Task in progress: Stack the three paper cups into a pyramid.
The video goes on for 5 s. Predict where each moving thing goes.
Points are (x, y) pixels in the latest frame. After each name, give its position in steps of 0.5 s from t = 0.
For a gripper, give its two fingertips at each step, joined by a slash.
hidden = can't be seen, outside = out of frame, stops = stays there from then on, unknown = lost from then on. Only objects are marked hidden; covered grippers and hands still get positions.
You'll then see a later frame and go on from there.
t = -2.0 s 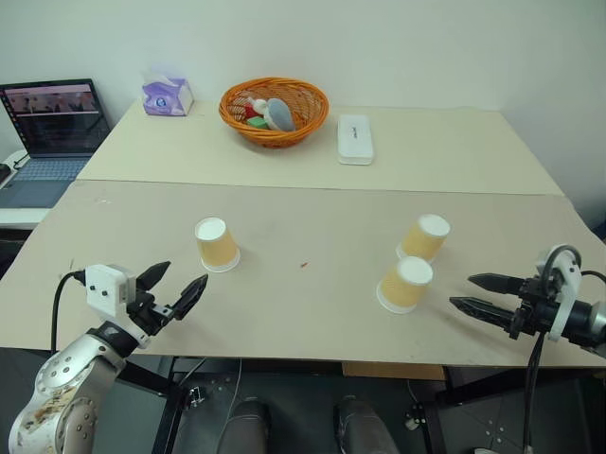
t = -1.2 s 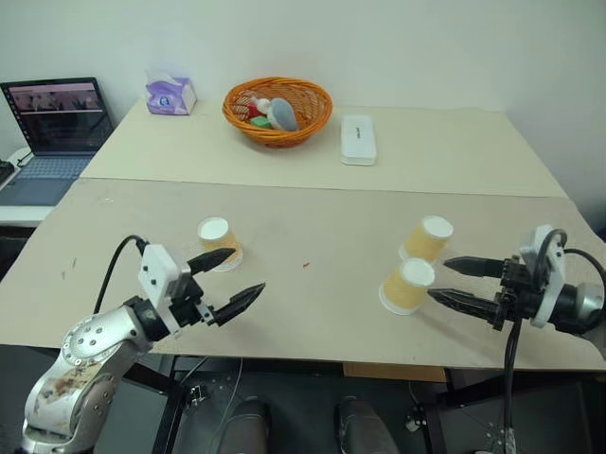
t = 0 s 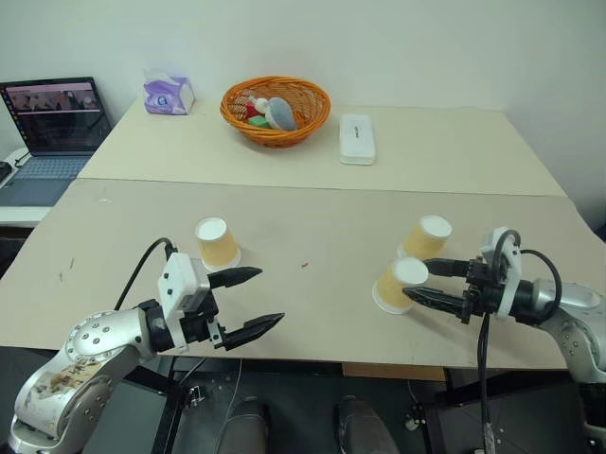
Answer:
yellow paper cup: (400, 285) (398, 273) (337, 227) (301, 245) (296, 249) stops
left gripper: (262, 270)/(285, 314) (260, 270)/(284, 315) (230, 278)/(258, 313) (226, 280)/(255, 313) (232, 277)/(262, 310) (250, 272)/(275, 308) (269, 270)/(289, 310) (282, 265)/(298, 308) (282, 265)/(300, 308) (282, 259)/(303, 303) (279, 252)/(303, 293)
right gripper: (419, 262)/(401, 289) (414, 251)/(393, 271) (358, 201)/(335, 227) (312, 221)/(295, 245) (308, 221)/(294, 245) (362, 203)/(348, 224) (440, 200)/(419, 215) (468, 238)/(440, 248) (454, 228)/(425, 238) (445, 221)/(417, 232) (438, 219)/(410, 229)

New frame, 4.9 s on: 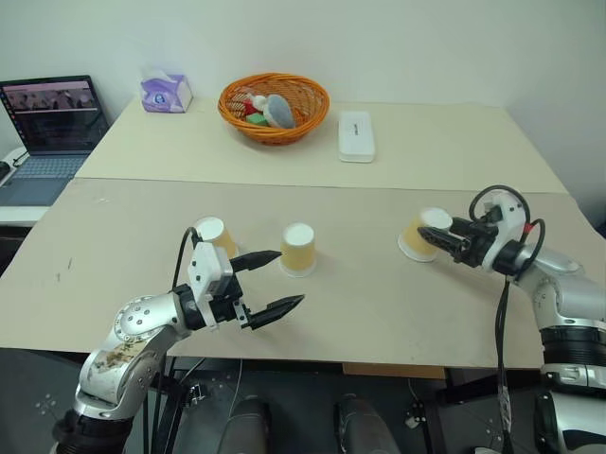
yellow paper cup: (424, 235) (390, 230) (358, 241) (342, 251) (341, 253) (340, 255) stops
left gripper: (282, 253)/(305, 295) (266, 247)/(294, 285) (260, 243)/(290, 279) (258, 240)/(289, 276) (258, 238)/(290, 274) (258, 236)/(291, 271) (229, 230)/(265, 253) (193, 222)/(232, 230) (163, 220)/(205, 215) (177, 226)/(216, 225) (189, 223)/(228, 227)
right gripper: (445, 221)/(417, 229) (411, 211)/(386, 227) (375, 220)/(355, 240) (357, 228)/(338, 251) (353, 230)/(335, 256) (350, 232)/(331, 261) (363, 235)/(347, 266) (379, 238)/(370, 271) (387, 243)/(383, 277) (379, 240)/(374, 276) (376, 240)/(372, 277)

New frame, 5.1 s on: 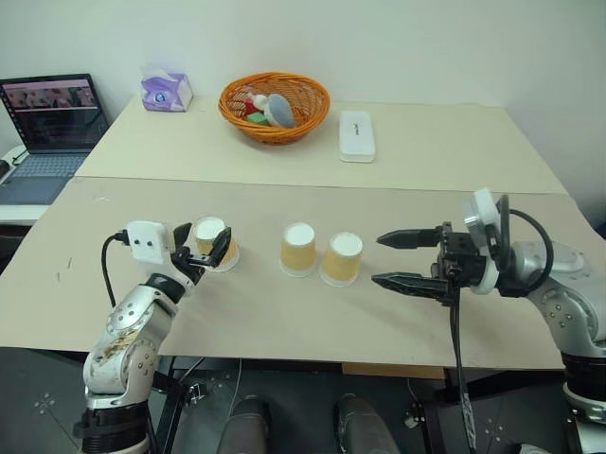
yellow paper cup: (217, 244) (215, 243) (213, 242) (222, 218) (279, 167) (323, 205) (326, 209) (327, 211) (325, 212) (325, 219) (325, 220)
left gripper: (191, 222)/(230, 227) (192, 223)/(230, 226) (192, 222)/(229, 224) (199, 196)/(240, 201) (258, 135)/(300, 157) (316, 170)/(344, 206) (319, 175)/(346, 205) (321, 177)/(347, 208) (319, 178)/(345, 208) (329, 173)/(347, 203) (283, 89)/(315, 100)
right gripper: (376, 240)/(371, 277) (380, 239)/(372, 275) (382, 238)/(374, 274) (381, 236)/(373, 271) (381, 236)/(373, 271) (384, 238)/(375, 273) (388, 241)/(379, 276) (396, 238)/(385, 272) stops

